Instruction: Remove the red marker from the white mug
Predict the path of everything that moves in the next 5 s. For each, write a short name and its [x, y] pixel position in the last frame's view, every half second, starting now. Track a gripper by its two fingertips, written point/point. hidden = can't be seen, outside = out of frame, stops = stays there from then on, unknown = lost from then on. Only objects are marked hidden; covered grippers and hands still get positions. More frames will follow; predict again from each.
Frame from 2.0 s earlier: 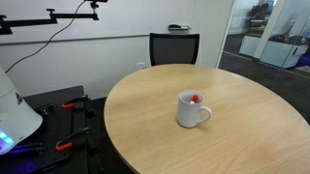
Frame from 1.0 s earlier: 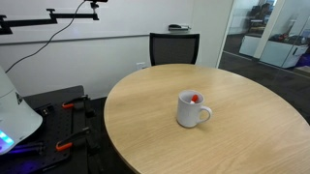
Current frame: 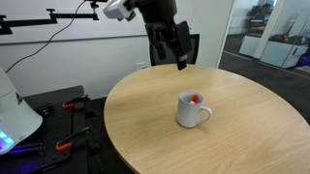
gripper: [183, 67]/[164, 59] [186, 74]/[167, 66] [183, 76]/[165, 68] [183, 82]/[167, 74] [188, 88]/[178, 82] [194, 94]/[185, 90] [195, 99]/[188, 95] [196, 102]/[188, 97] [197, 104]/[189, 99] [198, 104]/[192, 101] [199, 102]/[195, 100]

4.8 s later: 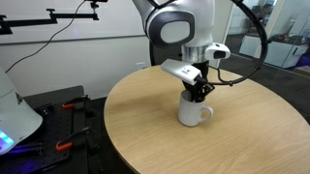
red and white marker: [191, 105] [191, 98] [190, 90] [189, 81] [189, 59] [182, 52] [177, 49] [174, 53] [172, 60] [170, 69] [169, 78]
gripper: [198, 103]/[195, 101] [199, 101]/[196, 99] [195, 93]/[192, 91] [196, 72]/[192, 71] [194, 48]/[190, 48] [189, 41]/[185, 41] [182, 40]/[178, 40] [182, 43]/[178, 43] [178, 53]/[174, 52] [175, 61]/[172, 61] [174, 73]/[172, 72]

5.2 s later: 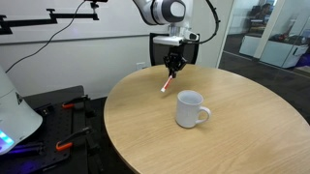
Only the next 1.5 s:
red and white marker: [168, 82] [167, 90] [169, 95] [170, 96]
gripper: [174, 78]/[171, 77] [173, 85]/[170, 84] [177, 87]/[169, 84] [182, 81]/[169, 77]

